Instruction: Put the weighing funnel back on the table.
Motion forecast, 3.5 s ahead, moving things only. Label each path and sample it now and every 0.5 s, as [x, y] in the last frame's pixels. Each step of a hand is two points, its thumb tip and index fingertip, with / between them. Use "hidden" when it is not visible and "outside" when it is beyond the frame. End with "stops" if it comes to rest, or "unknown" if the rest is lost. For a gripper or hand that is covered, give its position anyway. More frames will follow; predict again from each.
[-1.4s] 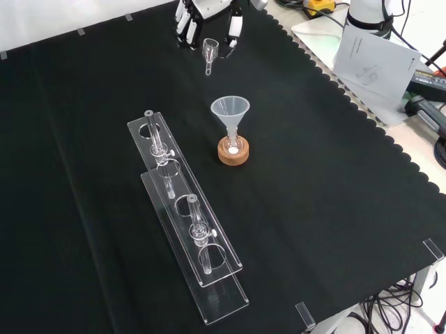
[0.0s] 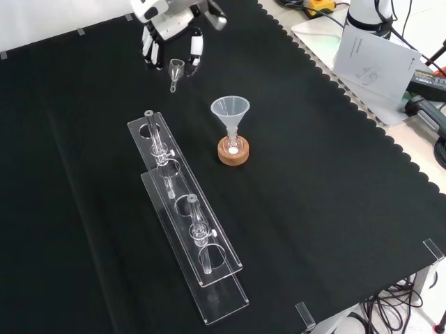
small glass weighing funnel: [176, 72] [169, 90] [162, 109] [161, 120] [161, 127] [160, 129] stops
white five-fingered robot hand: [188, 75]/[160, 68] [182, 91]/[153, 87] [176, 108]/[147, 106] [174, 120]/[145, 119] [174, 126]/[145, 128] [173, 129]/[145, 132] [175, 129]/[133, 129] [180, 120]/[132, 119]

